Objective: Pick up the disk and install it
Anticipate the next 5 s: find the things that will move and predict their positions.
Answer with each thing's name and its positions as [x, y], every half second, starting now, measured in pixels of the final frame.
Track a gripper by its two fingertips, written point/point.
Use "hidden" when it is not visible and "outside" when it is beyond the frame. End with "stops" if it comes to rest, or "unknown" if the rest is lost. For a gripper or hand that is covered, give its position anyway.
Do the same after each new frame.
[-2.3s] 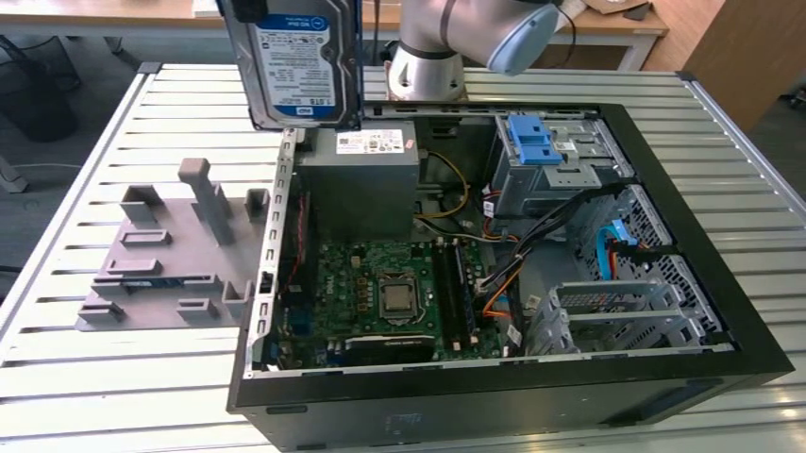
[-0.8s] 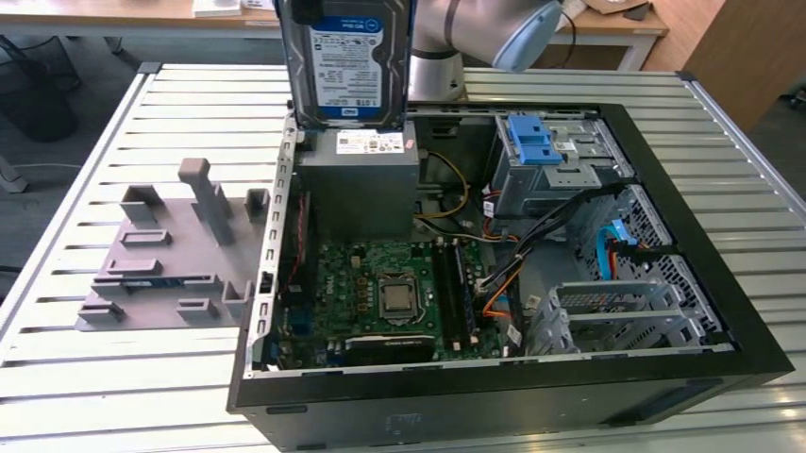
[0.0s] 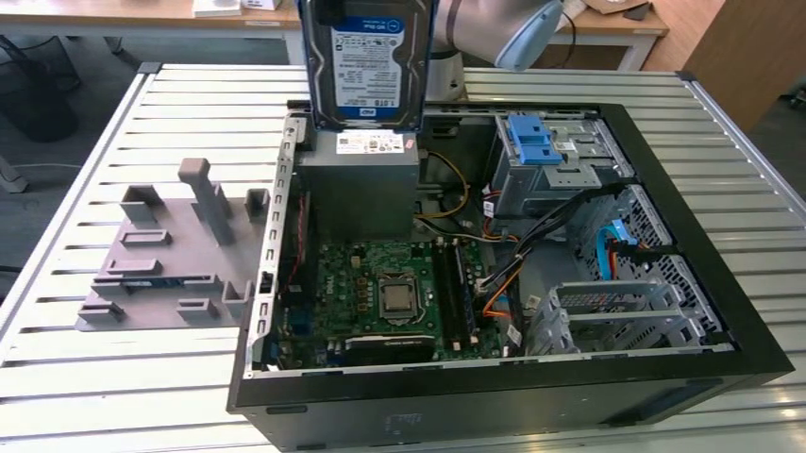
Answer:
hard disk in blue caddy: [368, 55] [371, 58] [374, 61] [377, 64] [382, 67] [395, 69] [410, 71] [425, 71] [435, 72] [441, 73] [448, 75]
gripper: [335, 9]/[332, 24] [336, 9]/[334, 24] [340, 11]/[338, 27] [343, 16]/[341, 32] [349, 19]/[347, 35] [361, 21]/[360, 37] [378, 22]/[377, 38] [394, 23]/[395, 39] [410, 24]/[412, 40] [417, 26]/[419, 43] [420, 27]/[421, 44]

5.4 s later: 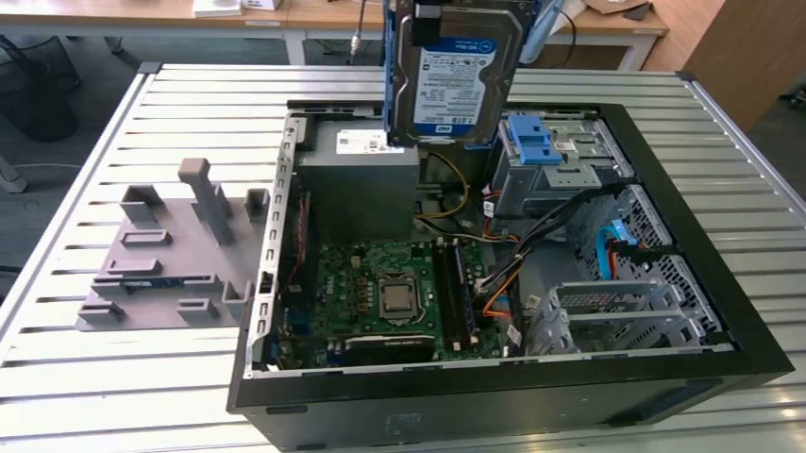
hard disk in blue caddy: [453, 76] [455, 78] [457, 79] [457, 80] [458, 81] [460, 84] [461, 86] [462, 89] stops
gripper: [421, 26]/[423, 44] [424, 28]/[426, 47] [425, 30]/[427, 49] [426, 31]/[428, 49] [426, 32]/[428, 51] [427, 34]/[429, 53] [427, 37]/[430, 56] [428, 40]/[430, 59] stops

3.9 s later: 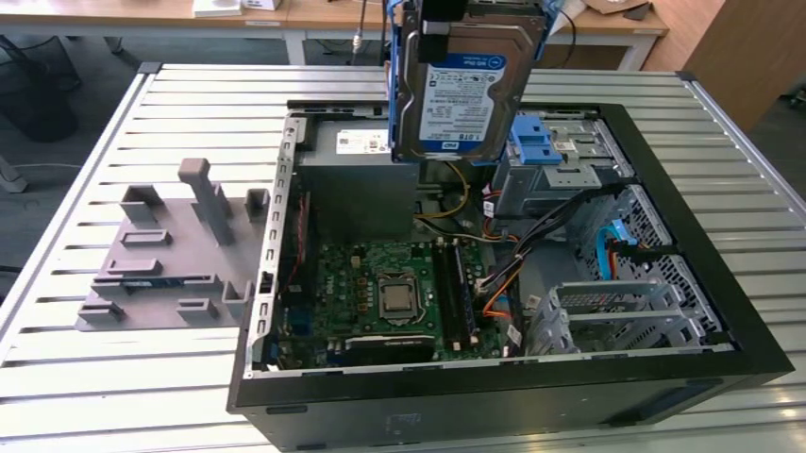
hard disk in blue caddy: [462, 91] [462, 91] [463, 92] [463, 93] [463, 94] [465, 97] [466, 100] [468, 104] [469, 107] [471, 111] [472, 117]
gripper: [428, 41]/[430, 60] [428, 41]/[430, 61] [428, 44]/[431, 63] [428, 44]/[431, 63] [428, 44]/[431, 64] [429, 49]/[432, 69] [432, 52]/[435, 73] [435, 54]/[438, 74] [434, 58]/[437, 79] [435, 64]/[438, 85] [436, 70]/[439, 92]

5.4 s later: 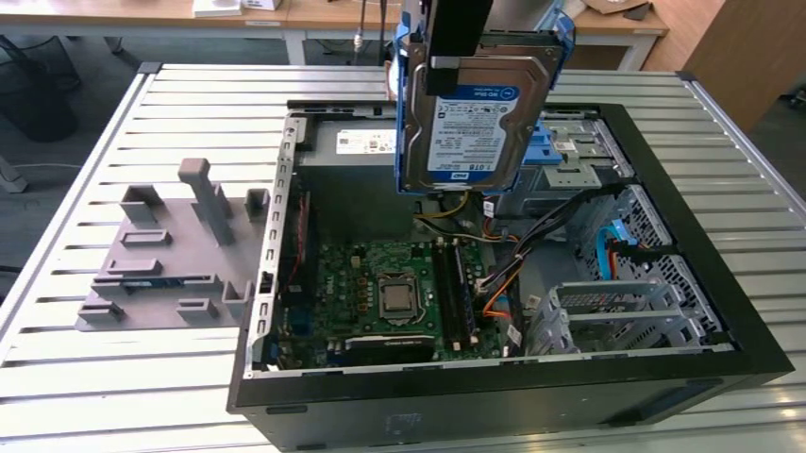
hard disk in blue caddy: [474, 121] [477, 126] [481, 132] [484, 137] [488, 142] [493, 152] [498, 162] [504, 172] [512, 179] [520, 186] [529, 193]
gripper: [436, 70]/[439, 92] [436, 70]/[439, 92] [441, 73]/[445, 95] [449, 80]/[453, 103] [452, 90]/[456, 114] [458, 94]/[462, 118] [462, 105]/[467, 130] [466, 120]/[471, 147] [476, 127]/[482, 155] [487, 131]/[494, 158] [491, 139]/[498, 168]

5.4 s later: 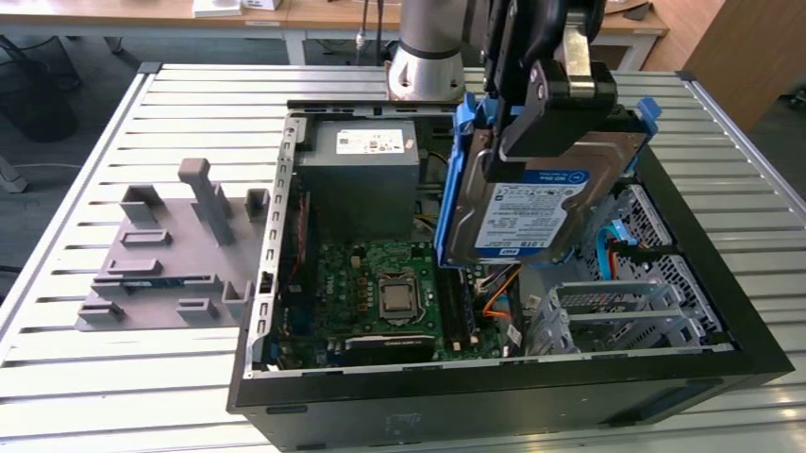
hard disk in blue caddy: [535, 199] [541, 203] [547, 207] [553, 211] [562, 217] [574, 224] [586, 230] [597, 235] [605, 236] [613, 237] [620, 238]
gripper: [495, 146]/[502, 175] [508, 148]/[515, 177] [508, 148]/[516, 178] [511, 158]/[520, 188] [523, 162]/[532, 193] [535, 170]/[544, 202] [547, 180]/[558, 212] [558, 185]/[569, 217] [559, 185]/[570, 217] [575, 185]/[587, 218] [589, 188]/[601, 219]

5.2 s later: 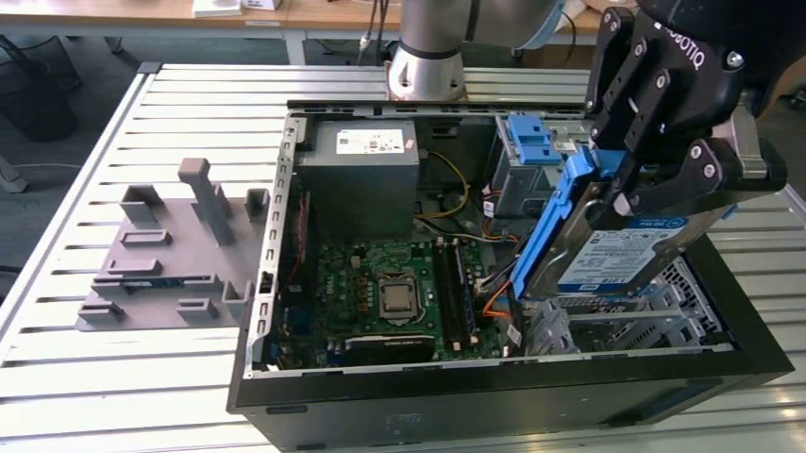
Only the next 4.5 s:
hard disk in blue caddy: [623, 238] [625, 238] [633, 239] [645, 240] [651, 242] [657, 243] [661, 244] [665, 245] [668, 247] [672, 250]
gripper: [591, 188]/[604, 220] [592, 189]/[605, 220] [601, 190]/[615, 222] [614, 192]/[628, 224] [620, 194]/[635, 226] [628, 196]/[644, 227] [632, 196]/[647, 228] [639, 198]/[655, 229] [646, 200]/[662, 231] [647, 202]/[663, 233]

